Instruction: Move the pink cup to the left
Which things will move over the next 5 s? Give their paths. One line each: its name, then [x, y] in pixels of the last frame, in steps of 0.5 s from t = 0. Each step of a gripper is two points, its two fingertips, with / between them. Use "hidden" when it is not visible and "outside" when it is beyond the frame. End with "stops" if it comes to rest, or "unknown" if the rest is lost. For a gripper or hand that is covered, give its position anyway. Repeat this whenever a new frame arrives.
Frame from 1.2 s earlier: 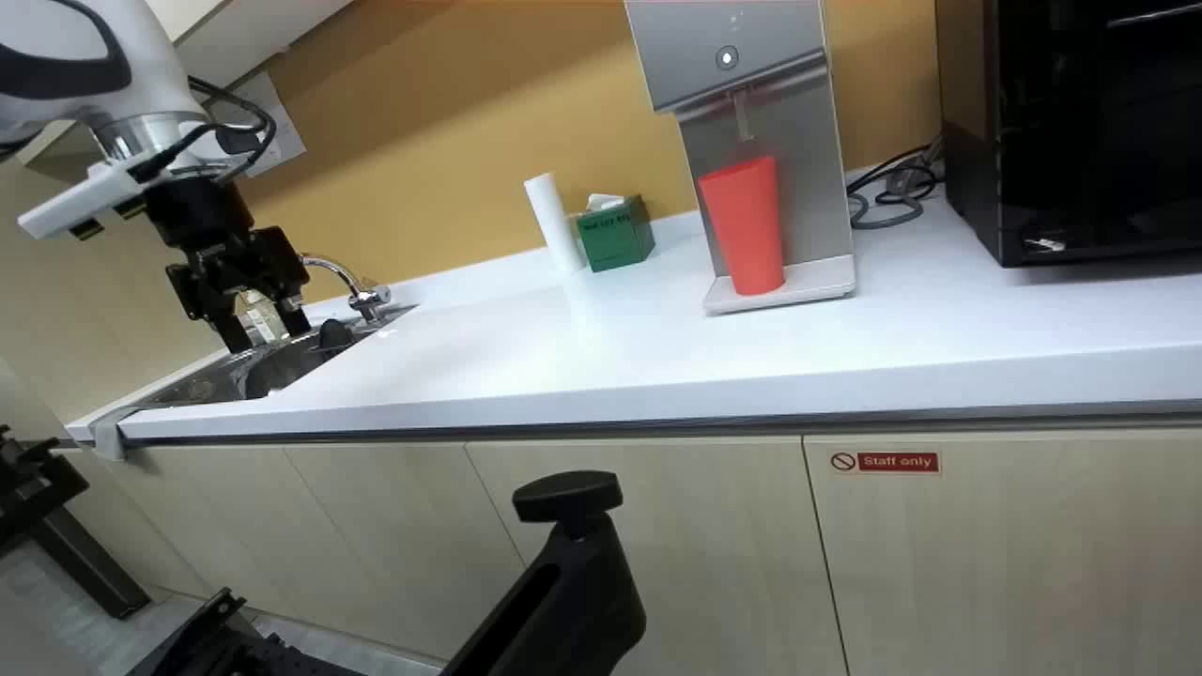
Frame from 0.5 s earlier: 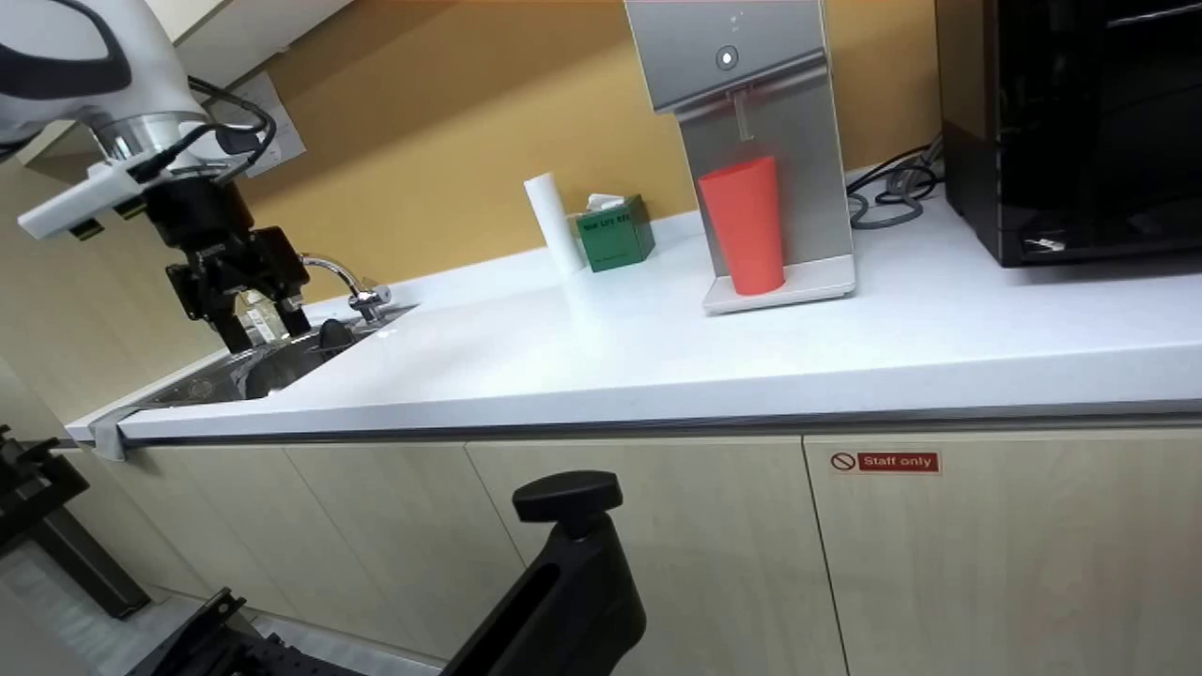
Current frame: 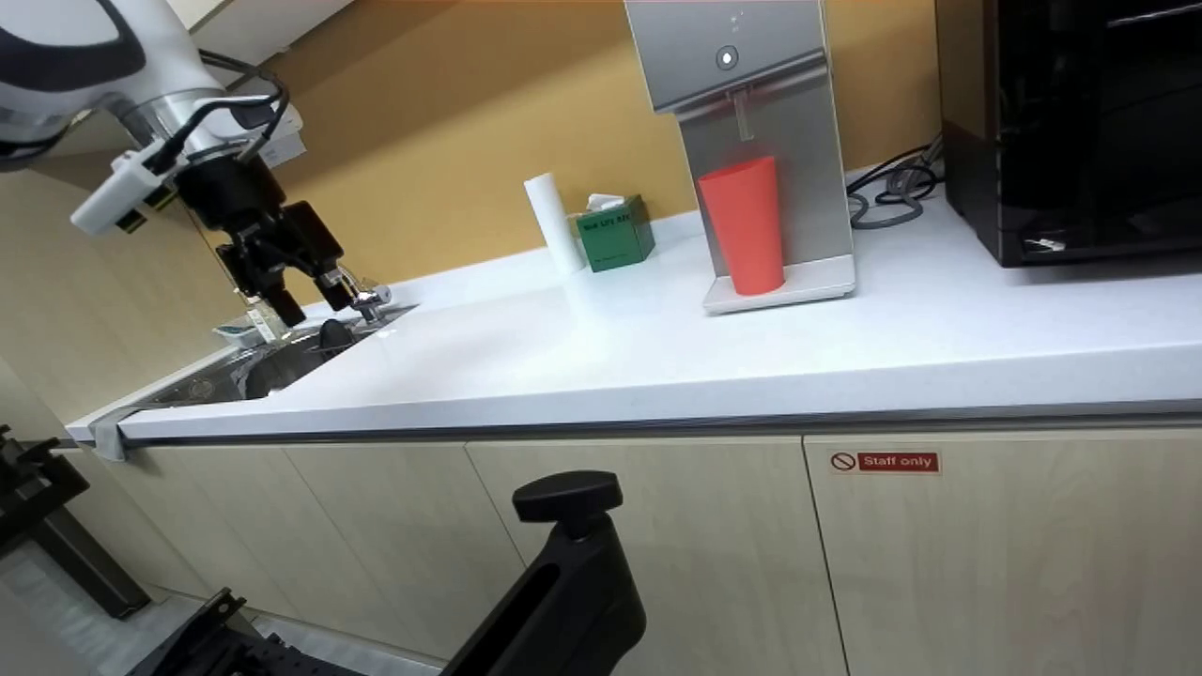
pink plastic cup: [746, 225] [746, 225] [746, 225] [746, 225] [746, 225] [746, 225] [746, 225] [746, 225] [746, 225] [737, 227] [711, 232]
gripper: [343, 308]/[297, 325] [450, 239]/[416, 262] [560, 199]/[528, 216] [584, 196]/[551, 211] [631, 187]/[589, 198] [691, 199]/[639, 212] [733, 206]/[677, 219] [758, 210]/[701, 220] [762, 213]/[706, 223] [767, 212]/[721, 220] [753, 214]/[714, 221]

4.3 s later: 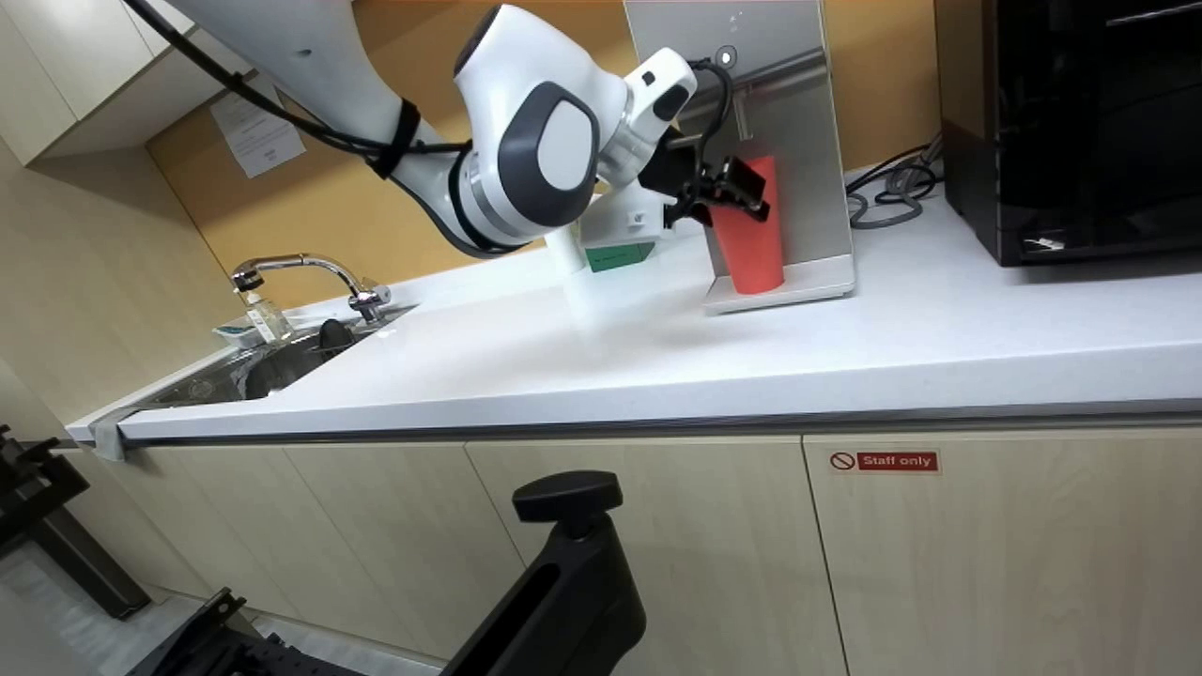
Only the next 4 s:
pink plastic cup: [746, 225] [720, 230] [694, 235] [669, 249] [644, 270] [620, 291] [599, 293] stops
gripper: [766, 213]/[716, 222] [763, 212]/[721, 219] [715, 223]/[678, 229] [676, 245]/[640, 248] [658, 277]/[623, 281] [633, 268]/[591, 277] [605, 283]/[561, 290] [606, 338]/[563, 335] [578, 361]/[530, 355]

